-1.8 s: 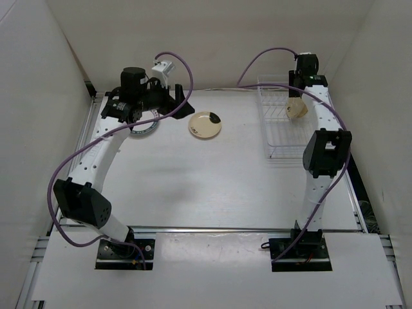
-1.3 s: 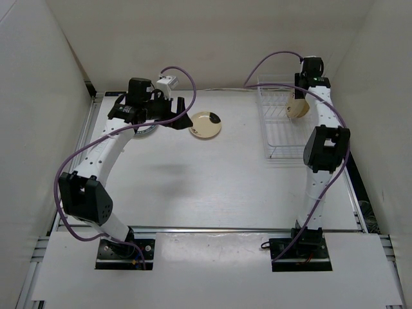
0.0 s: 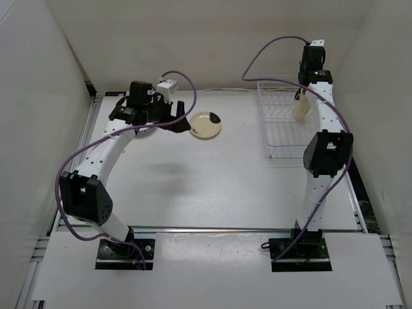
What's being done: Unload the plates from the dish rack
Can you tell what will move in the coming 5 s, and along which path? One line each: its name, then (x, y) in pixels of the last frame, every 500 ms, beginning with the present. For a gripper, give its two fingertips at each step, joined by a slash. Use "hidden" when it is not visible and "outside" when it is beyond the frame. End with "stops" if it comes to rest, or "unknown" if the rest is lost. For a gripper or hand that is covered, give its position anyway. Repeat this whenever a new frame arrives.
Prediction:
cream plate with small floral motifs: (308, 94) (259, 103) (227, 113) (215, 121) (213, 121) (211, 120) (203, 116) (199, 114) (200, 115) (202, 120) (203, 122)
robot's left gripper: (175, 122)/(190, 127) (177, 121)/(192, 126) (193, 132)/(202, 134) (201, 136)/(204, 135) (202, 132)/(203, 132) (200, 126)/(201, 126) (196, 126)/(197, 125) (192, 122)/(193, 120) (193, 124)/(194, 122) (194, 127)/(196, 125) (193, 129)/(197, 123)
robot's right gripper: (314, 82)/(314, 82) (265, 83)/(265, 83) (227, 114)/(227, 114) (219, 117)/(220, 117) (218, 119)/(218, 119) (217, 120)/(221, 124) (240, 117)/(245, 120) (241, 127)/(247, 130) stops

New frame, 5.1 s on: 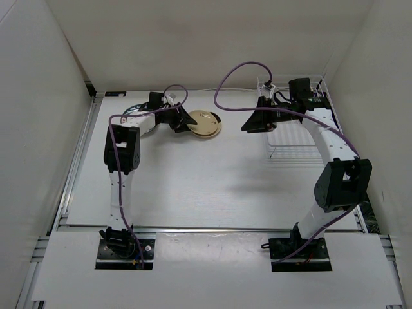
cream plate with dark patch: hidden hidden hidden (303, 103) (303, 103) (303, 103) (303, 103) (307, 96) (300, 66) (243, 103) (213, 125)
robot's left gripper: (192, 129)/(197, 124) (188, 128)/(194, 124) (187, 132)/(195, 129) (185, 127)/(195, 125) (183, 107)/(195, 111) (181, 115)/(193, 119) (177, 115)/(192, 119) (177, 118)/(193, 120) (178, 111)/(195, 112) (193, 122)/(203, 122) (197, 126)/(200, 126)
robot's right gripper: (242, 128)/(247, 131) (241, 127)/(247, 130) (242, 126)/(249, 128) (266, 113)/(282, 113) (303, 97)/(321, 97) (309, 96)/(319, 95) (312, 98)/(312, 98) (317, 91)/(317, 91) (323, 59)/(323, 59) (235, 117)/(235, 117) (222, 118)/(222, 118)

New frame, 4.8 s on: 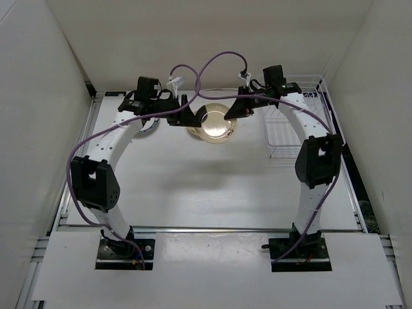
cream plate with dark patch: (215, 123) (210, 127) (205, 123) (201, 114) (200, 113) (203, 119) (205, 123) stops
robot's left gripper: (196, 125)/(201, 125) (197, 127)/(198, 126) (191, 129)/(192, 128) (189, 119)/(190, 119) (189, 119)/(189, 118) (190, 123)/(191, 123) (191, 128)/(195, 126) (188, 129)/(197, 125) (168, 107)/(186, 104) (100, 132)/(122, 125) (93, 161)/(114, 153)
robot's right gripper: (224, 118)/(224, 118) (221, 119)/(222, 119) (236, 127)/(241, 129) (242, 143)/(253, 143) (245, 147)/(256, 148) (244, 147)/(256, 148) (245, 147)/(256, 147) (245, 146)/(256, 147) (255, 141)/(272, 142) (292, 144)/(314, 149) (294, 171)/(318, 175)

